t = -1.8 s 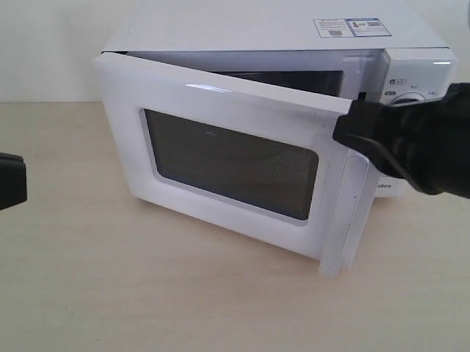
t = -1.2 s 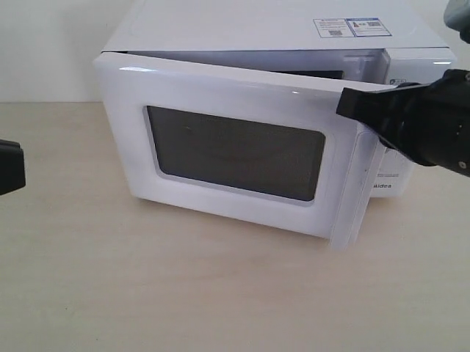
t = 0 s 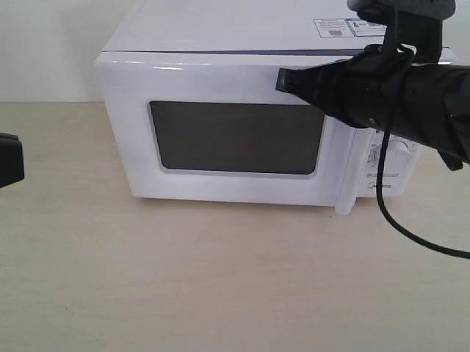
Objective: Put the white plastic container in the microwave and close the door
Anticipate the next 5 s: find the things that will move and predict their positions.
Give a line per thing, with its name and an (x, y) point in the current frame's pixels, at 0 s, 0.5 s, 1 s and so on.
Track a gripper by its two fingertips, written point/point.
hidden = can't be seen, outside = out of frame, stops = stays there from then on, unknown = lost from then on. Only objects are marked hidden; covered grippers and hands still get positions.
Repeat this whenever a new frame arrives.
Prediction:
right gripper: (278, 85)/(281, 73) (257, 80)/(260, 68) (268, 62)/(270, 48) (375, 47)/(383, 27) (382, 139)/(390, 118) (373, 175)/(380, 154) (369, 186)/(375, 166) stops

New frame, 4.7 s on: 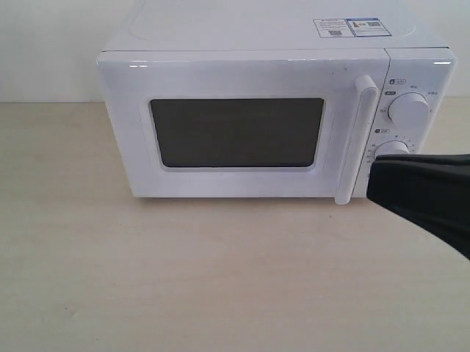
right gripper: (369, 186)/(375, 166) (369, 186)/(375, 165) (369, 186)/(375, 165) (369, 186)/(375, 165) (369, 186)/(375, 165) (375, 182)/(382, 161) (382, 177)/(389, 157) outside outside outside outside

